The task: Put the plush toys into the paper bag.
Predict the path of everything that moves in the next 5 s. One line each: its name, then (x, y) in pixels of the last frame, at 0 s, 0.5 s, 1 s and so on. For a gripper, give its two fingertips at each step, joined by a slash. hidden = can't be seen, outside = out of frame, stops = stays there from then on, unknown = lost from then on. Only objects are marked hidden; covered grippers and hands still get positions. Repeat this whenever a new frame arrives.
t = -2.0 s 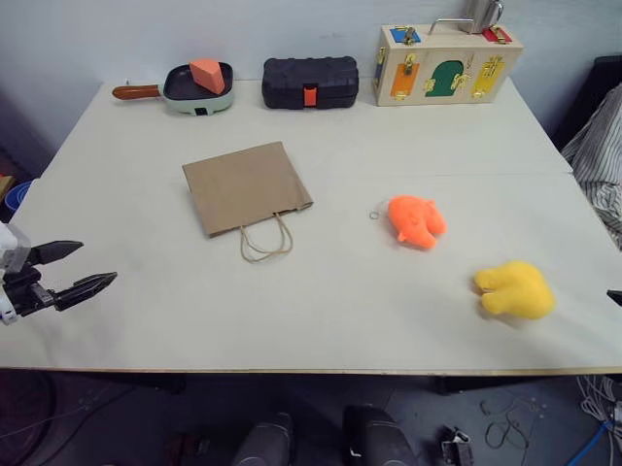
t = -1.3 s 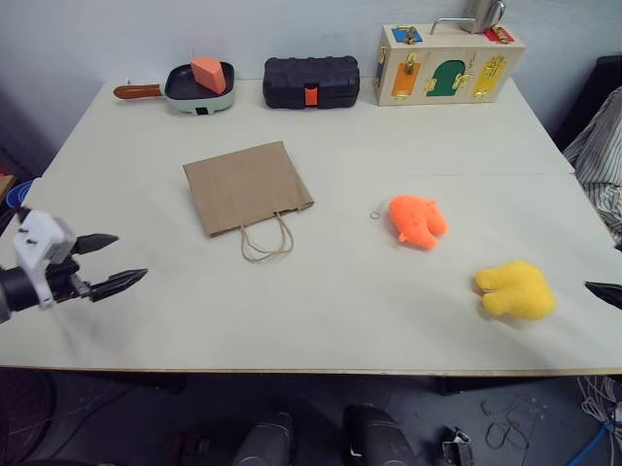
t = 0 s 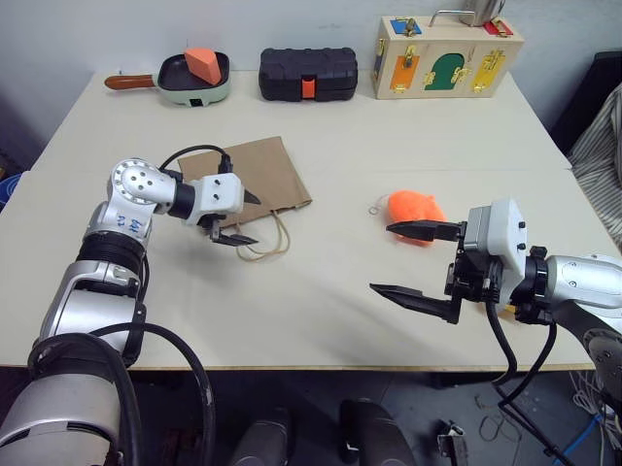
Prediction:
brown paper bag: (246, 185) (246, 185) (249, 187) (273, 202) (314, 233) (313, 235) (305, 230) (300, 238) (301, 230) (260, 239) (253, 240)
orange plush toy: (417, 217) (417, 217) (417, 217) (415, 216) (407, 214) (407, 214) (406, 213) (400, 212) stops
yellow plush toy: (516, 286) (516, 286) (516, 286) (514, 285) (505, 280) (505, 280) (504, 279) (499, 276) stops
left gripper: (261, 204)/(259, 242) (256, 218)/(249, 253) (269, 226)/(266, 245) (297, 212)/(298, 218) (346, 208)/(348, 214) (352, 183)/(354, 188) (341, 141)/(342, 147) (353, 202)/(355, 208) (351, 202)/(353, 208) (346, 175)/(348, 181) (342, 155)/(344, 161)
right gripper: (386, 227)/(369, 284) (386, 228)/(370, 284) (390, 230)/(372, 287) (386, 242)/(370, 288) (351, 243)/(346, 254) (324, 247)/(322, 252) (317, 255)/(315, 261) (306, 248)/(305, 254) (303, 232)/(301, 239) (284, 249)/(282, 255) (274, 242)/(272, 249)

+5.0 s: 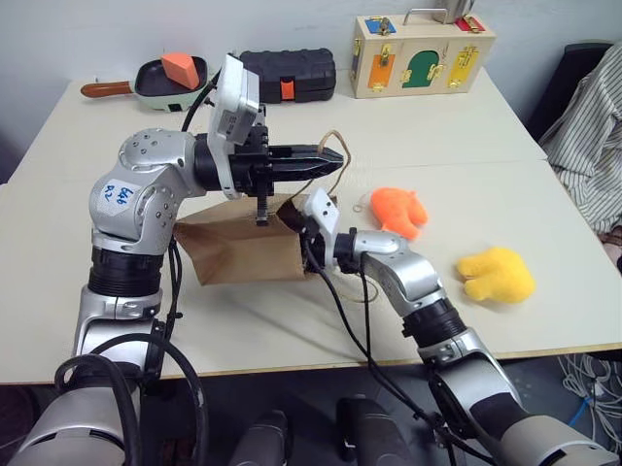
brown paper bag: (253, 240) (268, 237) (288, 233) (290, 236) (293, 225) (291, 225) (293, 225) (290, 226) (288, 227) (289, 226) (295, 231)
orange plush toy: (398, 212) (398, 212) (398, 212) (398, 212) (402, 213) (393, 204) (412, 194) (367, 210) (322, 226) (295, 235) (304, 238)
left gripper: (342, 155)/(344, 161) (346, 152)/(347, 158) (350, 152)/(352, 158) (340, 165)/(342, 171) (337, 182)/(339, 188) (341, 186)/(343, 192) (342, 185)/(344, 192) (346, 185)/(348, 192) stops
right gripper: (274, 242)/(272, 249) (275, 241)/(273, 248) (277, 240)/(274, 246) (293, 250)/(290, 255) (412, 193)/(389, 225) (392, 201)/(369, 216) (416, 197)/(408, 204) (370, 210)/(363, 219) (324, 222)/(318, 234) (317, 221)/(306, 248) (424, 212)/(396, 259)

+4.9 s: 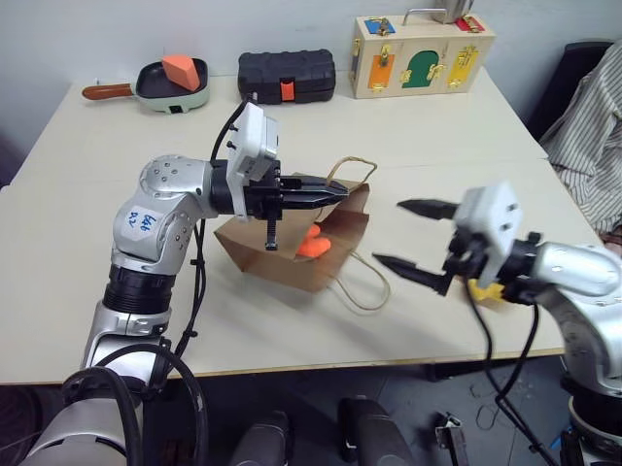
brown paper bag: (293, 231) (305, 229) (303, 229) (301, 230) (293, 234) (283, 238) (279, 242) (280, 242) (284, 241) (302, 233) (320, 224)
orange plush toy: (302, 238) (312, 237) (311, 237) (308, 237) (301, 240) (292, 243) (289, 247) (290, 247) (294, 245) (310, 240) (326, 234)
yellow plush toy: (499, 275) (511, 283) (498, 274) (448, 236) (394, 228) (342, 230) (312, 234) (316, 237) (318, 234) (326, 221) (334, 209)
left gripper: (347, 188)/(349, 194) (353, 188)/(355, 195) (355, 189)/(356, 195) (353, 189)/(355, 194) (353, 187)/(355, 194) (353, 186)/(355, 193) (352, 188)/(354, 194) (352, 188)/(354, 194) (349, 184)/(351, 190) (336, 163)/(340, 172) (323, 143)/(329, 153)
right gripper: (397, 204)/(372, 255) (533, 246)/(490, 274) (518, 267)/(498, 278) (463, 235)/(454, 241) (409, 223)/(398, 231) (355, 218)/(341, 229) (343, 219)/(317, 235) (406, 246)/(381, 258) (378, 257)/(373, 261) (390, 220)/(383, 226) (401, 183)/(393, 192)

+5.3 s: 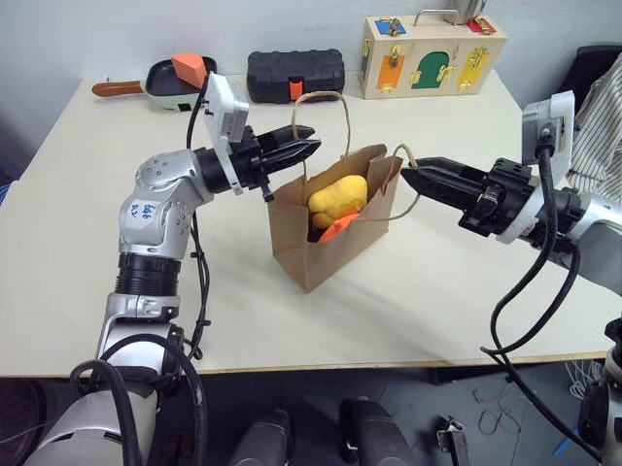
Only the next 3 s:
brown paper bag: (330, 219) (334, 218) (338, 217) (342, 216) (343, 214) (351, 216) (369, 225)
yellow plush toy: (338, 201) (341, 201) (344, 201) (347, 201) (347, 199) (356, 201) (380, 209)
left gripper: (315, 130)/(322, 142) (300, 153)/(315, 179) (295, 175)/(314, 208) (290, 197)/(314, 237) (298, 208)/(323, 244) (306, 215)/(326, 240) (321, 217)/(327, 224)
right gripper: (408, 161)/(399, 171) (387, 188)/(377, 200) (363, 214)/(357, 222) (340, 239)/(337, 243) (336, 237)/(333, 241) (369, 238)/(364, 251) (452, 240)/(442, 274)

